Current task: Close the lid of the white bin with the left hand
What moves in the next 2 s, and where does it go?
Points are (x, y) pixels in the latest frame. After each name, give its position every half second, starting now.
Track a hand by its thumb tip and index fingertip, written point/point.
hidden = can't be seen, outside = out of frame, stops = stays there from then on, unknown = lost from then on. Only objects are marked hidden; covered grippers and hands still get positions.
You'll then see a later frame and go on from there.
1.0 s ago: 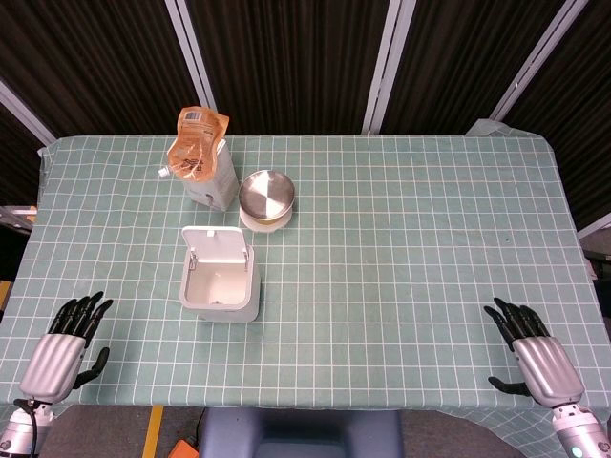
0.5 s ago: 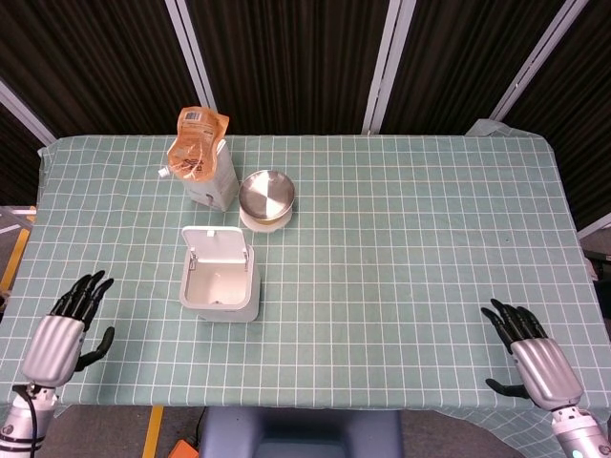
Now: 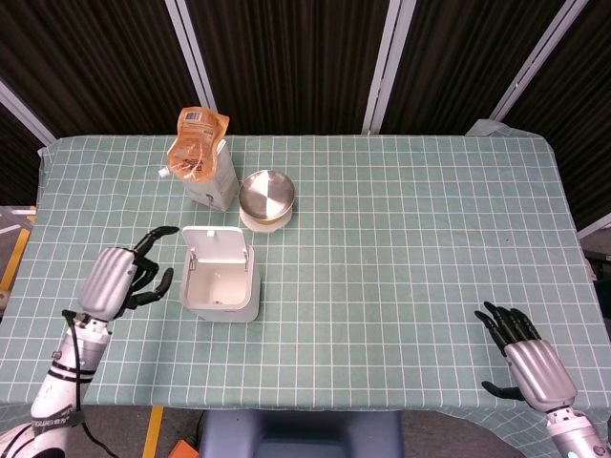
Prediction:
white bin lid: (215, 244) (215, 244) (215, 246) (214, 261) (217, 275)
left hand: (171, 269)/(178, 229) (206, 257)/(216, 220) (208, 260)/(221, 227) (198, 285)/(219, 259) (193, 310)/(217, 284)
right hand: (482, 384)/(475, 312) (489, 378)/(485, 306) stops

